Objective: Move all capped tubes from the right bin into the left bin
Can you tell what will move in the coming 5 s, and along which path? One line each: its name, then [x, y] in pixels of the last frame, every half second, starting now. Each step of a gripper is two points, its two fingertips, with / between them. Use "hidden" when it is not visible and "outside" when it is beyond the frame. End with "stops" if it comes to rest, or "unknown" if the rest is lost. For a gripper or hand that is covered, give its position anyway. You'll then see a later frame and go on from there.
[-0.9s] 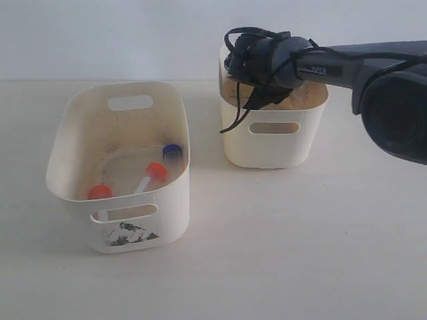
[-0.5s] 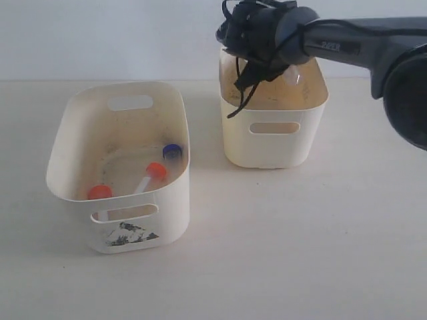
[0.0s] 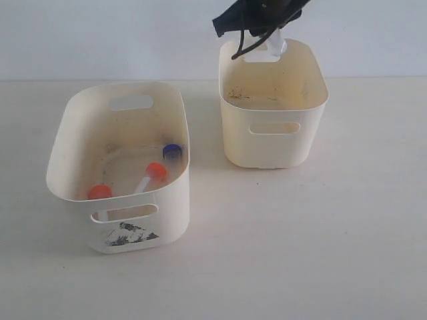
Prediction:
clear tube with blue cap: [274, 40] [225, 27] [154, 79] [123, 166] hidden hidden hidden hidden hidden hidden hidden
clear tube with orange cap: [145, 184] [145, 184] [145, 184] [140, 181] [135, 179] stops
robot's right gripper: [258, 31]/[277, 23] [203, 15]/[225, 7] [102, 59]/[130, 50] [85, 124]/[140, 105] [156, 50]/[156, 50] [234, 150]/[235, 150] [228, 143]/[228, 143] outside outside outside outside

